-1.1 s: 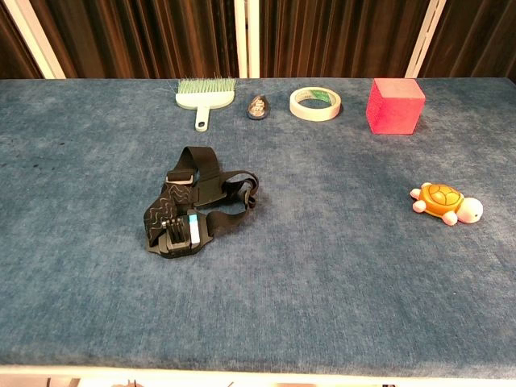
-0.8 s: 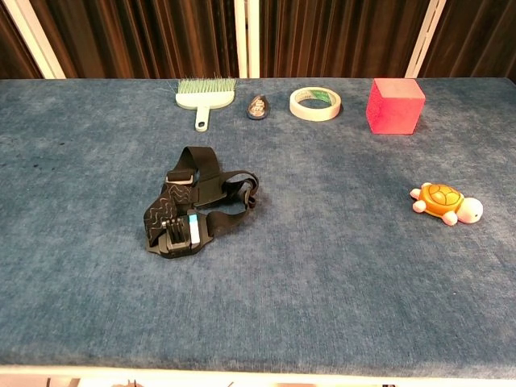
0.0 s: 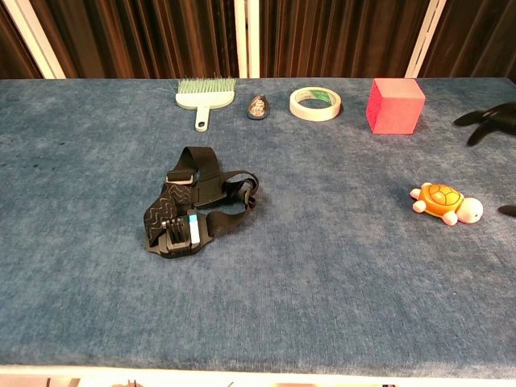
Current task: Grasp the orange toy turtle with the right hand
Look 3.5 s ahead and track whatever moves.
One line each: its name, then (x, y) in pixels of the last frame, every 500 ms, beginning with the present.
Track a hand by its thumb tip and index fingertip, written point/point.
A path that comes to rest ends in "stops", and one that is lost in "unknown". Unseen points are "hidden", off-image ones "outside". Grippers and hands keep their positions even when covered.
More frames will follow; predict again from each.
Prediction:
right robot hand: (498, 210)/(454, 123) (471, 214)/(429, 148) (461, 219)/(422, 167) (451, 216)/(427, 186) (456, 217)/(424, 168) (465, 221)/(424, 152) (453, 213)/(440, 189) (455, 209)/(443, 185)

